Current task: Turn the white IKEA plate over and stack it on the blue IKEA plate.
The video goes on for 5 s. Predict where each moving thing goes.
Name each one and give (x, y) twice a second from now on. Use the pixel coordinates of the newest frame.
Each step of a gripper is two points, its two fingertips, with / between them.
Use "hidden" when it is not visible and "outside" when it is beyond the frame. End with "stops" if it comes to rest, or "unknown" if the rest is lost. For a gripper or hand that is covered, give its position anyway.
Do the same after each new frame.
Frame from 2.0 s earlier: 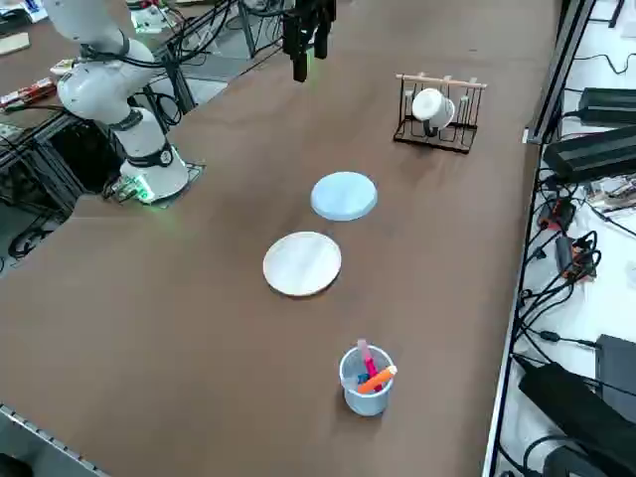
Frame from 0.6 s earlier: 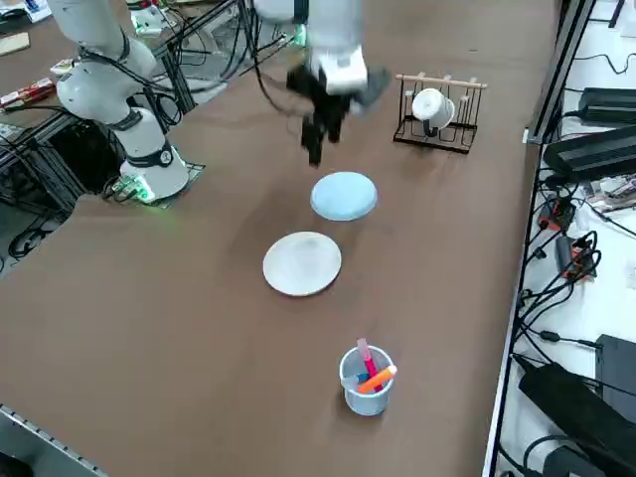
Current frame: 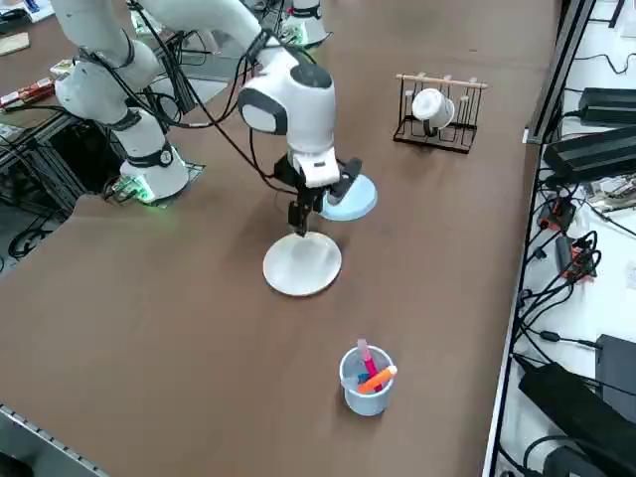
white plate: (302, 263) (301, 265) (300, 266) (311, 234) (322, 201) (333, 168) (346, 144) (358, 119) (363, 112) (360, 120) (356, 135)
gripper: (301, 234)/(318, 210) (308, 252)/(322, 228) (314, 248)/(320, 238) (316, 241)/(316, 240) (326, 209)/(326, 208) (340, 131)/(341, 130) (352, 78)/(352, 77) (350, 64)/(350, 64) (338, 92)/(338, 92) (335, 112)/(334, 111) (332, 123)/(332, 123)

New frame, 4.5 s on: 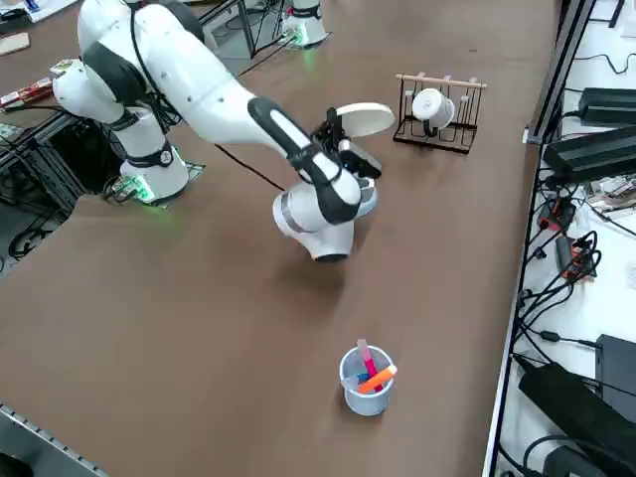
white plate: (360, 120) (356, 135) (352, 149) (350, 156) (349, 161) (349, 166) (348, 174) (347, 182) (345, 190) stops
gripper: (335, 112)/(334, 111) (332, 123)/(332, 123) (329, 141)/(328, 140) (326, 149)/(324, 148) (327, 155)/(325, 153) (328, 160)/(324, 157) (333, 175)/(313, 159) (330, 188)/(307, 168) (323, 215)/(300, 192) (316, 247)/(292, 219) (332, 240)/(319, 200)

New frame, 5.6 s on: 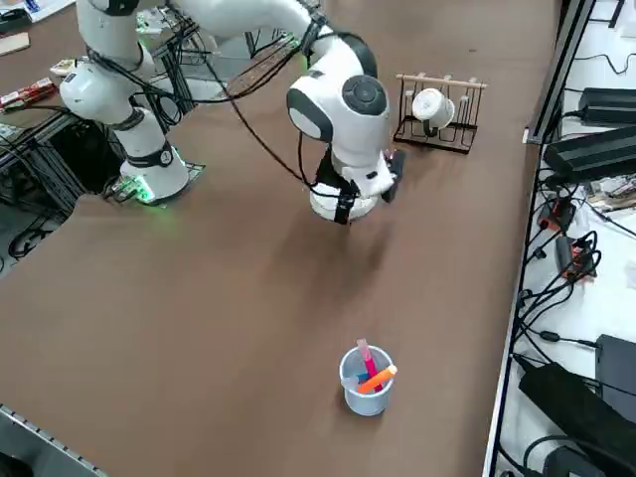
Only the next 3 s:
gripper: (342, 222)/(352, 191) (332, 216)/(347, 192) (330, 218)/(345, 194) (337, 199)/(353, 173) (339, 152)/(356, 125) (314, 105)/(333, 79) (305, 81)/(327, 57)

